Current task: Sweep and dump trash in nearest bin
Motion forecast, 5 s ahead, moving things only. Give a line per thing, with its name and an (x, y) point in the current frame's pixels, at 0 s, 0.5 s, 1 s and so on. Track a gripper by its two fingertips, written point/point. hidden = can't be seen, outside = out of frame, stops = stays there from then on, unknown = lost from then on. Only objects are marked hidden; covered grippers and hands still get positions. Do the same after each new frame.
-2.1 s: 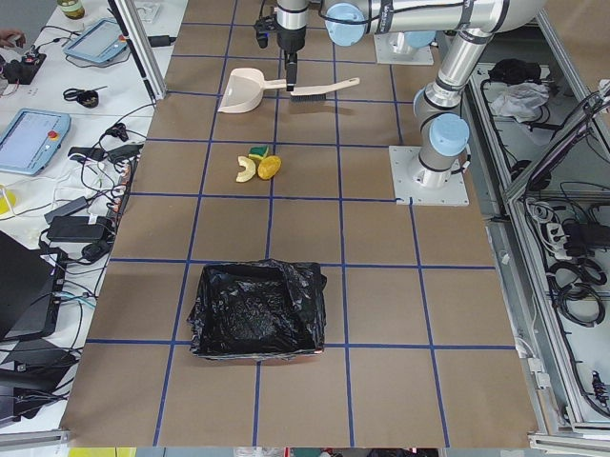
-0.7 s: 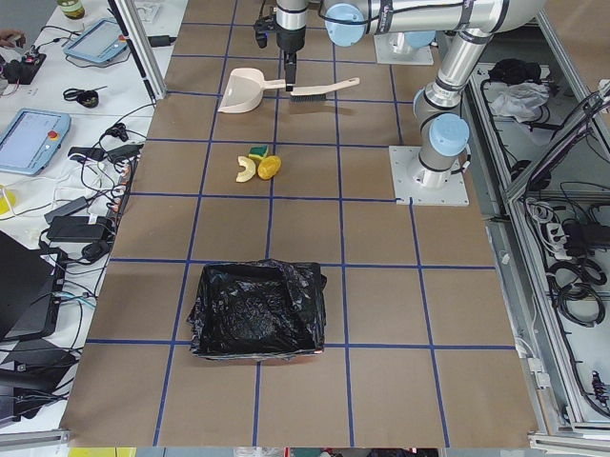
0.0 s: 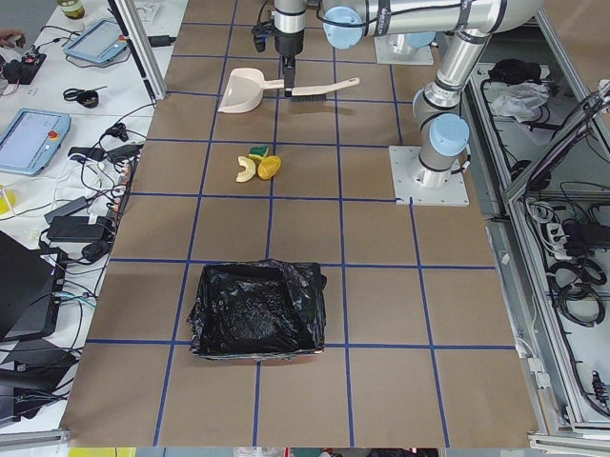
beige dustpan: (248, 90) (248, 90) (248, 90) (248, 90) (248, 90) (248, 90) (248, 90) (247, 89) (243, 84) (240, 79) (230, 88)
robot's left gripper: (288, 97)/(287, 79) (277, 103)/(277, 85) (249, 98)/(251, 80) (237, 88)/(240, 70) (245, 82)/(249, 66) (256, 79)/(261, 63) (272, 87)/(277, 72) (277, 90)/(283, 76) (281, 90)/(284, 82) (280, 86)/(282, 81) (258, 78)/(261, 73)
robot's right gripper: outside outside outside (324, 38)/(320, 24) (340, 71)/(334, 57) (349, 86)/(342, 73) (350, 90)/(345, 78) (349, 88)/(347, 83) (350, 87)/(349, 82) stops

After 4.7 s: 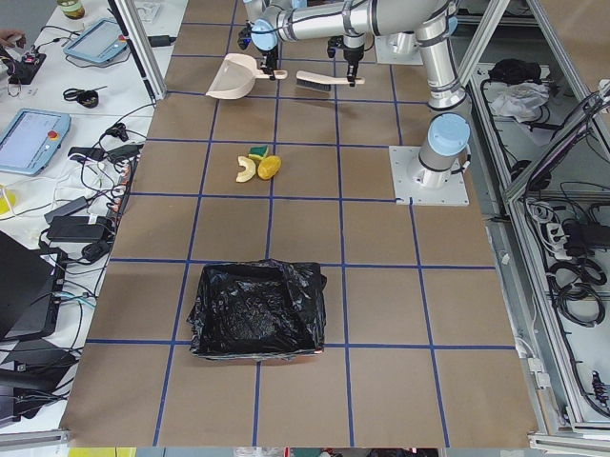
beige dustpan: (238, 77) (221, 99) (204, 121) (215, 161) (234, 202) (236, 203) (238, 204) (241, 204) (245, 204) stops
beige hand brush with black bristles: (323, 81) (324, 80) (324, 79) (323, 82) (321, 86) (319, 87) (318, 88) (309, 98) (299, 108) (292, 118) (292, 126)
robot's left gripper: (273, 79)/(275, 74) (246, 88)/(250, 82) (234, 133)/(241, 127) (240, 196)/(251, 191) (230, 239)/(242, 238) (229, 247)/(240, 247) (225, 241)/(236, 241) (227, 238)/(237, 238) (230, 241)/(240, 242) (229, 237)/(239, 237) (229, 236)/(239, 236)
robot's right gripper: (352, 86)/(353, 81) (347, 85)/(350, 81) (345, 86)/(349, 83) (343, 97)/(348, 94) (344, 100)/(348, 96) (344, 100)/(348, 96) (340, 103)/(345, 99) (322, 113)/(327, 110) (313, 122)/(318, 118) (312, 131)/(317, 127) (314, 135)/(318, 131)

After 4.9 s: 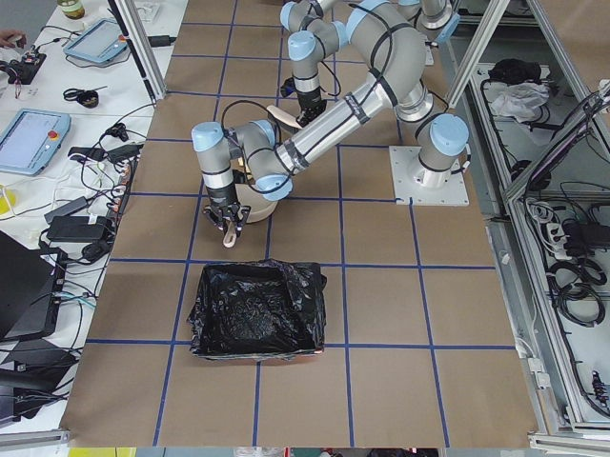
beige dustpan: (249, 202) (249, 201) (249, 201) (249, 201) (249, 201) (248, 201) (248, 200) (241, 195) (233, 189) (226, 185) (225, 198)
beige hand brush with black bristles: (292, 124) (291, 132) (291, 140) (290, 151) (289, 163) (289, 171) (289, 176) (293, 153) (297, 125) (302, 98) (314, 85)
green and yellow sponge: hidden hidden hidden hidden (248, 177) (246, 182) (243, 190) (241, 187) (240, 181) (238, 176) hidden
pale yellow crescent-shaped food piece: (247, 169) (247, 169) (247, 169) (247, 169) hidden hidden hidden hidden hidden hidden (213, 204)
golden oval food piece: hidden hidden hidden hidden hidden hidden (254, 201) (250, 197) (246, 192) (243, 188) (250, 198)
robot's left gripper: (229, 236)/(239, 236) (228, 236)/(238, 236) (228, 235)/(238, 235) (228, 235)/(238, 235) (228, 235)/(238, 235) (227, 234)/(237, 234) (227, 233)/(237, 233) (228, 232)/(237, 233) (226, 226)/(236, 226) (223, 224)/(234, 223) (234, 243)/(246, 241)
robot's right gripper: (313, 135)/(317, 131) (316, 140)/(320, 136) (314, 151)/(319, 147) (311, 163)/(315, 159) (312, 171)/(314, 166) (314, 176)/(314, 172) (314, 178)/(313, 174) (323, 161)/(322, 156) (324, 136)/(324, 131) (334, 101)/(334, 96) (345, 86)/(345, 81)

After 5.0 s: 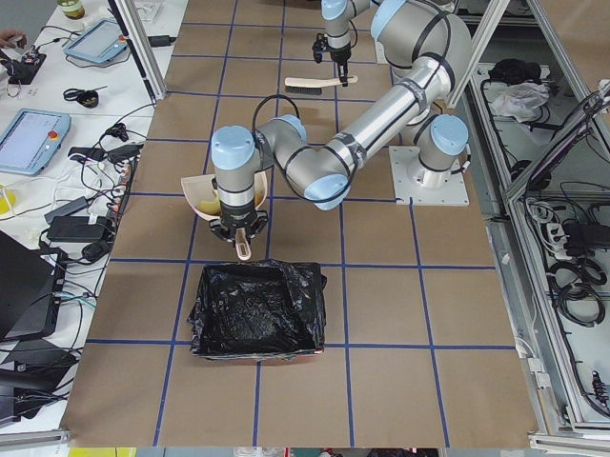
beige dustpan: (225, 199) (225, 247) (225, 293) (223, 318) (224, 333) (231, 332) (236, 329) (231, 310) (218, 267) (194, 196) (187, 138)
green and yellow sponge: hidden hidden (234, 280) hidden hidden hidden hidden hidden hidden (233, 302) (233, 302)
pale yellow crescent-shaped food piece: (213, 204) (220, 251) (227, 298) (224, 320) (222, 333) hidden hidden hidden hidden (254, 291) (254, 291)
golden oval food piece: (251, 198) (251, 249) (251, 299) (248, 317) (251, 322) (264, 306) (276, 292) (278, 288) stops
robot's left gripper: (235, 245)/(247, 242) (259, 293)/(272, 288) (261, 346)/(274, 340) (252, 372)/(266, 366) (252, 387)/(267, 382) (242, 389)/(258, 387) (226, 381)/(243, 381) (219, 371)/(236, 373) (211, 304)/(228, 306) (219, 226)/(233, 223) (224, 156)/(233, 151)
robot's right gripper: (345, 85)/(345, 81) (346, 85)/(345, 80) (343, 84)/(343, 79) (343, 86)/(343, 82) (344, 89)/(344, 85) (344, 91)/(345, 86) (344, 91)/(344, 87) (343, 92)/(343, 86) (336, 89)/(337, 78) (331, 58)/(333, 44) (324, 24)/(327, 9)

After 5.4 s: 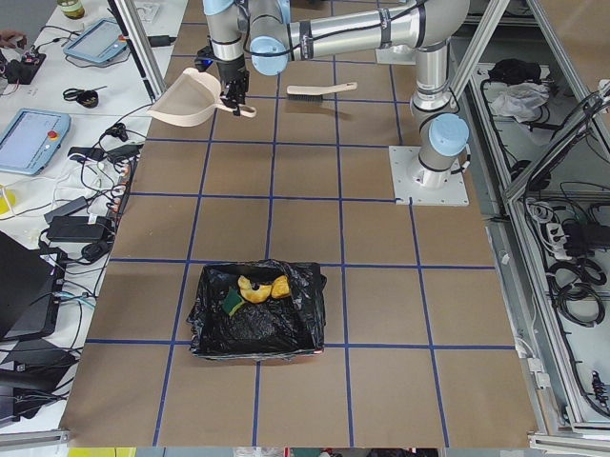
beige dustpan: (193, 99) (211, 92) (225, 87) (234, 86) (238, 87) (241, 88) stops
robot's left gripper: (238, 116)/(242, 109) (253, 100)/(256, 94) (265, 92)/(267, 86) (270, 90)/(273, 85) (273, 91)/(276, 86) (276, 92)/(279, 86) (277, 91)/(279, 86) stops
robot's right gripper: (311, 4)/outside outside outside stops

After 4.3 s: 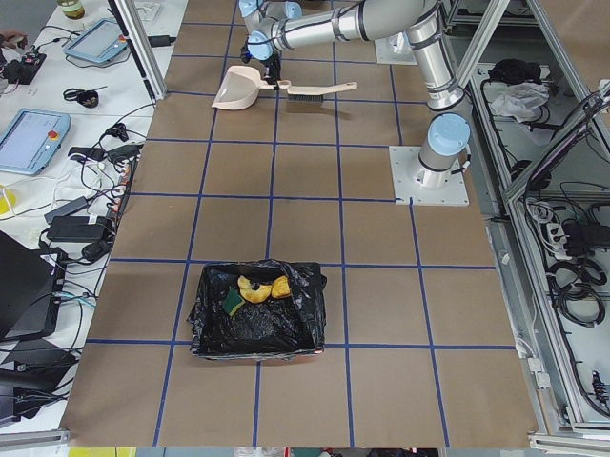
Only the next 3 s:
robot's left gripper: (278, 90)/(280, 85) (278, 90)/(280, 84) (274, 88)/(279, 74) (259, 85)/(262, 70) (246, 85)/(246, 67) (254, 81)/(251, 61) (271, 78)/(267, 58)

